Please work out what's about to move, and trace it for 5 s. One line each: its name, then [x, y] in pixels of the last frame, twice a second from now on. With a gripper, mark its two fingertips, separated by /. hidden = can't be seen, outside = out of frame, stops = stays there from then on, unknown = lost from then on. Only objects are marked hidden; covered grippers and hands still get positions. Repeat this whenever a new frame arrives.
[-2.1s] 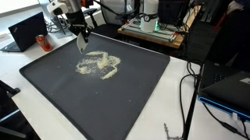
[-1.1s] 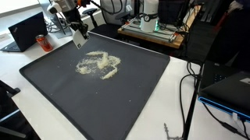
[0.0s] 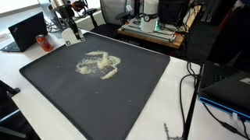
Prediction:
white scraper: [73, 37] [70, 36] [76, 38] [82, 39] [84, 38] [83, 38] [82, 37] [84, 38] [85, 40] [85, 42] [84, 44]
gripper: [79, 39]/[79, 39] [76, 40]/[76, 40] [82, 41]/[82, 41] [88, 41]/[88, 41] [90, 41]/[90, 41] [88, 40]/[89, 40] [87, 38]/[87, 38] [89, 40]/[89, 40] [89, 41]/[90, 42] [90, 43]/[90, 43] [88, 46]/[88, 46]

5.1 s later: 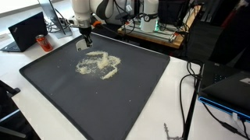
white scraper: [84, 44] [83, 47] [84, 48] [84, 48] [85, 48] [87, 50] [91, 51] [101, 53] [109, 54] [109, 50] [105, 44]
gripper: [88, 46]/[88, 46] [87, 47]/[87, 48] [87, 49]/[88, 49] [87, 48]/[87, 48] [88, 48]/[88, 48] [89, 49]/[89, 49] [94, 50]/[95, 51] [104, 52]/[104, 52] [112, 53]/[112, 54] [114, 53]/[115, 53] [107, 46]/[108, 46]

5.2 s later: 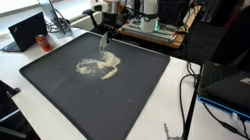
white scraper: [104, 42] [111, 36] [117, 31] [124, 27] [134, 30] [144, 33] [144, 34] [143, 34] [142, 35] [134, 38] [115, 38]
gripper: [107, 42]/[107, 43] [112, 34]/[112, 34] [119, 29]/[119, 29] [122, 30]/[123, 30] [131, 30]/[132, 30] [138, 33]/[139, 33] [139, 33]/[139, 33] [137, 31]/[137, 31] [136, 32]/[136, 32] [131, 37]/[132, 37] [119, 41]/[119, 41]

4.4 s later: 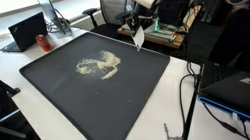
white scraper: [138, 38] [119, 38] [99, 37] [87, 36] [84, 37] [79, 38] [70, 38] [72, 39] [73, 40] [75, 39] [80, 37]
gripper: [133, 36]/[134, 36] [122, 40]/[123, 40] [103, 40]/[104, 40] [90, 38]/[91, 38] [90, 38]/[91, 39] [86, 42]/[86, 42] [76, 41]/[76, 41] [71, 41]/[71, 41] [76, 43]/[76, 43] [81, 43]/[81, 43] [85, 40]/[85, 40]

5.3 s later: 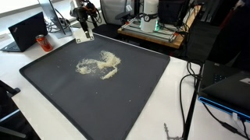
white scraper: [84, 35] [89, 35] [92, 35] [92, 33] [88, 28] [84, 23] [80, 19] [82, 15] [84, 12] [80, 17] [82, 24]
gripper: [89, 38]/[89, 38] [94, 37]/[94, 37] [97, 37]/[97, 37] [98, 36]/[98, 36] [94, 34]/[94, 34] [88, 29]/[88, 29] [86, 24]/[86, 24] [88, 19]/[89, 19] [86, 19]/[87, 20] [80, 22]/[81, 23] [81, 28]/[82, 29]

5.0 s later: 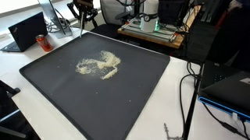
white scraper: [82, 24] [79, 38] [77, 45] [77, 48] [77, 49] [76, 51] [74, 54] [71, 56] [73, 58] [77, 59] [86, 59]
gripper: [81, 28]/[82, 29] [79, 39]/[79, 39] [79, 44]/[80, 45] [81, 46]/[81, 47] [81, 48]/[82, 48] [81, 50]/[81, 51] [77, 53]/[78, 53] [75, 55]/[76, 55] [76, 56]/[76, 57] [80, 56]/[80, 57] [89, 57]/[90, 58]

